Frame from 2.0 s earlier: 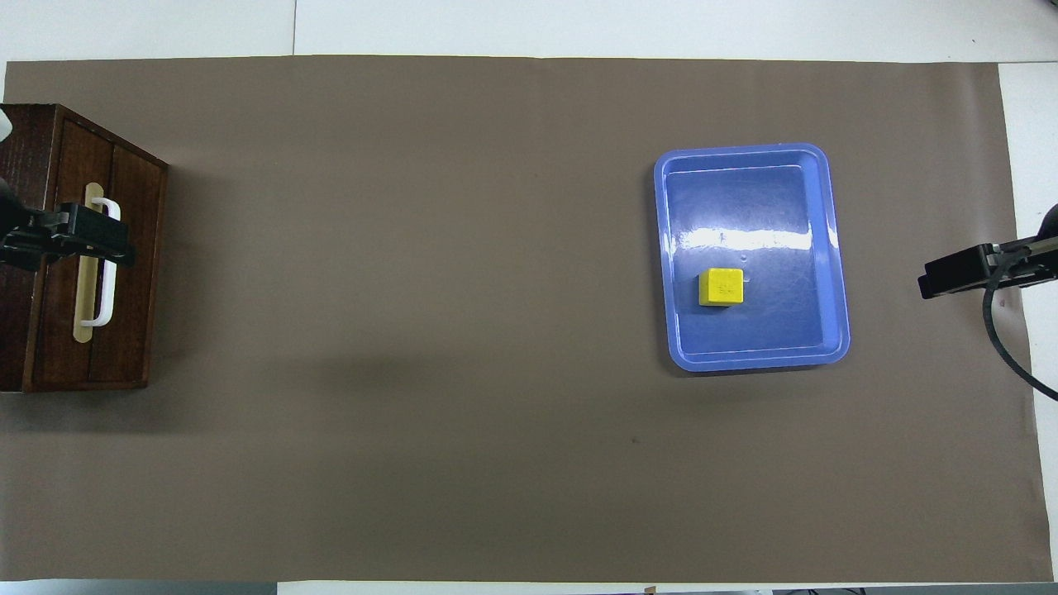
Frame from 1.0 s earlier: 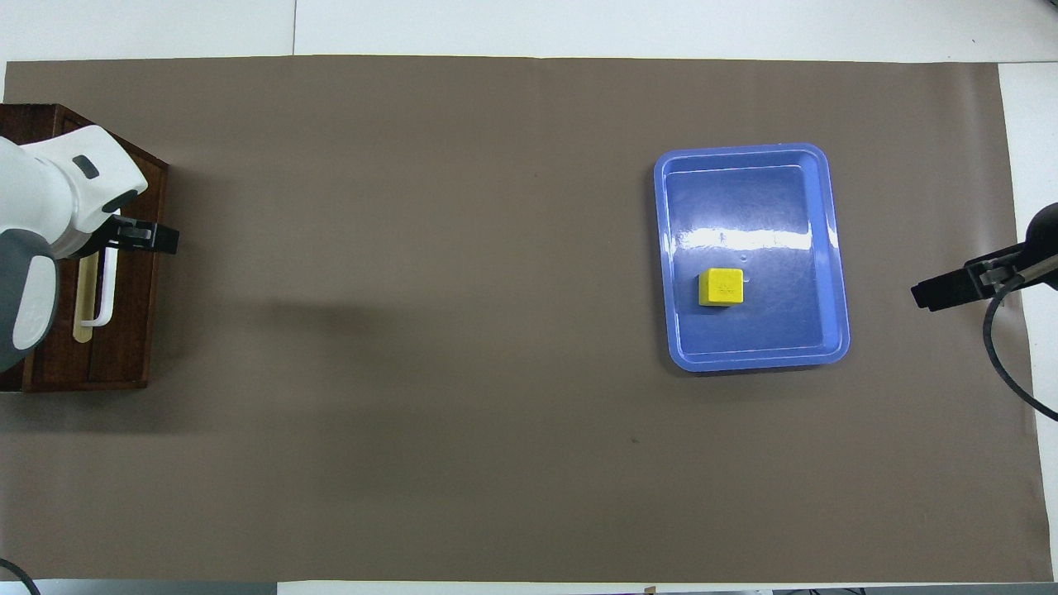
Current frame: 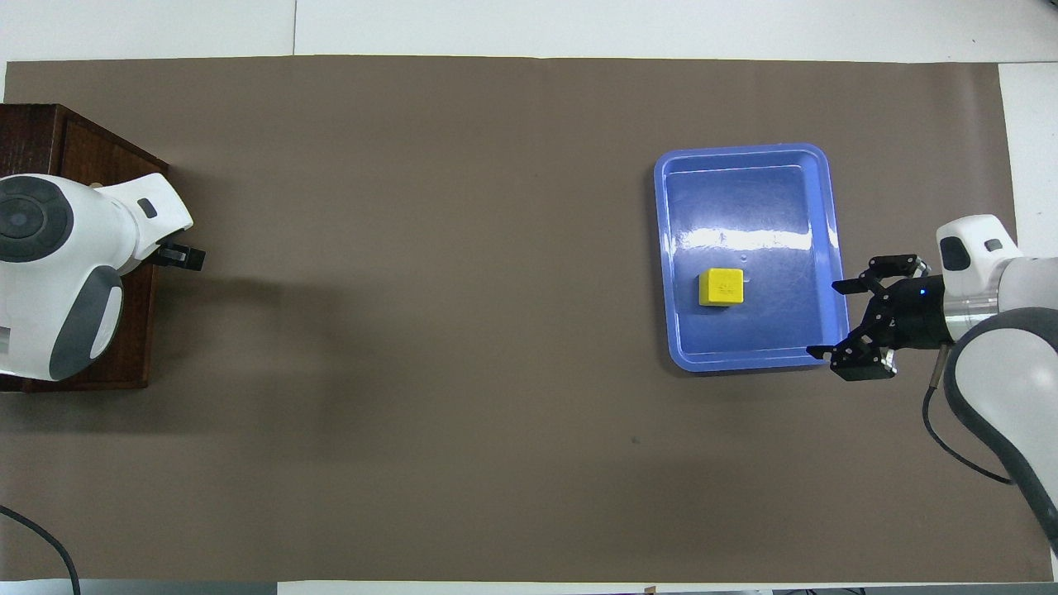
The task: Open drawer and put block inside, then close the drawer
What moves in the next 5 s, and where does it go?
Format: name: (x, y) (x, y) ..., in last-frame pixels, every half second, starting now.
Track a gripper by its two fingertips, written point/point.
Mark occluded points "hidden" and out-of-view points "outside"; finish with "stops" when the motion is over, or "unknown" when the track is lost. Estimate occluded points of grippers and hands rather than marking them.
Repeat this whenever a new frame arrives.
yellow block: (721, 286) (721, 286) (721, 286) (721, 286) (719, 286) (715, 279) (685, 265) (616, 265) (536, 277) (492, 288) (477, 291)
wooden drawer with white handle: (79, 255) (108, 255) (137, 255) (146, 255) stops
robot's left gripper: (182, 254)/(110, 238) (253, 244)/(183, 236) (313, 245)/(246, 242) (332, 244)/(265, 242) (306, 216)/(233, 219) (297, 199)/(222, 220) (282, 166)/(234, 229) (292, 166)/(283, 243) (360, 210)/(364, 286) (434, 259)/(450, 329) (442, 246)/(460, 316)
robot's right gripper: (834, 289)/(811, 348) (774, 267)/(768, 329) (737, 264)/(736, 322) (730, 263)/(731, 321) (724, 273)/(724, 310) (723, 263)/(723, 297) (701, 243)/(703, 279) (617, 241)/(623, 280) (531, 261)/(539, 302) (492, 267)/(499, 308) (477, 272)/(483, 313)

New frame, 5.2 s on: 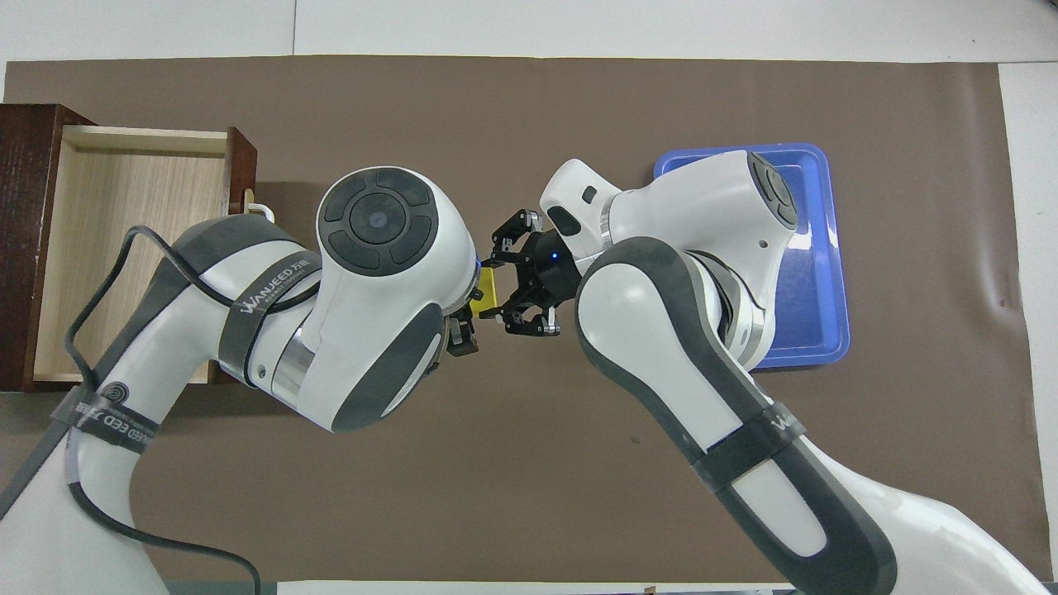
yellow block: (474, 291) (476, 289) (478, 288) (477, 288) (420, 275) (240, 239) (103, 240) (140, 267) (152, 270) hidden hidden
robot's left gripper: (446, 255)/(463, 324) (456, 265)/(468, 314) (458, 269)/(468, 309) (461, 270)/(470, 311) (437, 267)/(445, 309) (206, 211)/(210, 258) (87, 218)/(87, 262) (132, 246)/(131, 286) (124, 225)/(122, 292) (252, 205)/(253, 275) (258, 226)/(256, 291)
robot's right gripper: (479, 270)/(485, 311) (482, 266)/(487, 308) (482, 265)/(488, 306) (484, 254)/(489, 311) (556, 231)/(551, 302) (750, 190)/(731, 257) (892, 186)/(850, 244) (979, 246)/(909, 274) (1036, 283)/(950, 288) (1035, 272)/(945, 272) (1028, 273)/(941, 270)

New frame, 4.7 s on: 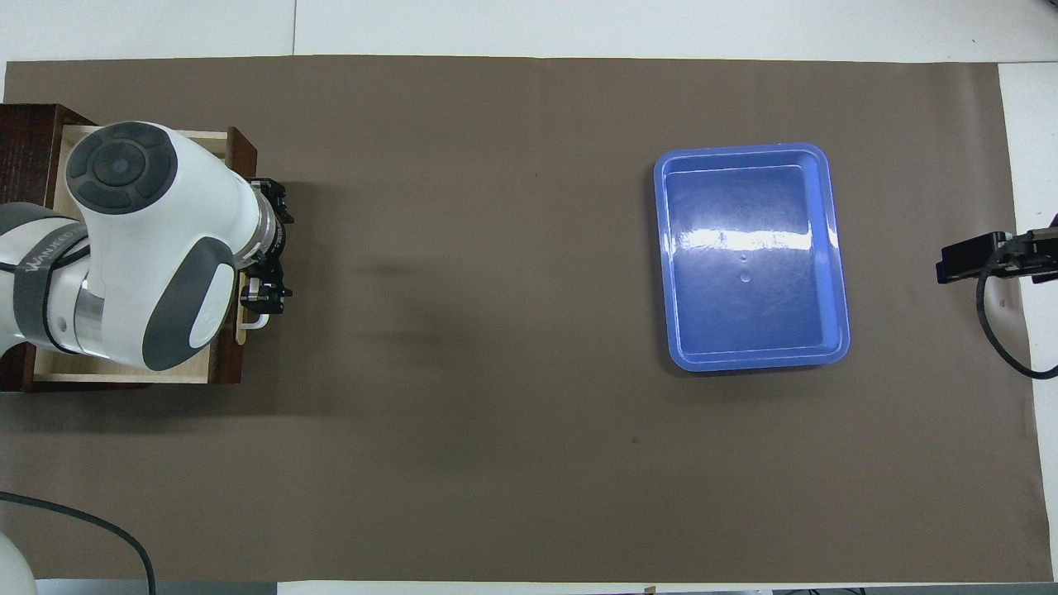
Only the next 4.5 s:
wooden drawer with white handle: (147, 255) (147, 255) (143, 255) (113, 251) (82, 251) stops
robot's left gripper: (283, 220)/(282, 287) (246, 226)/(243, 291) (238, 226)/(233, 291) (170, 217)/(167, 284) (76, 217)/(74, 284) (101, 206)/(91, 276) (120, 267)/(44, 320) (133, 296)/(47, 311) (137, 282)/(51, 290) (142, 280)/(55, 287)

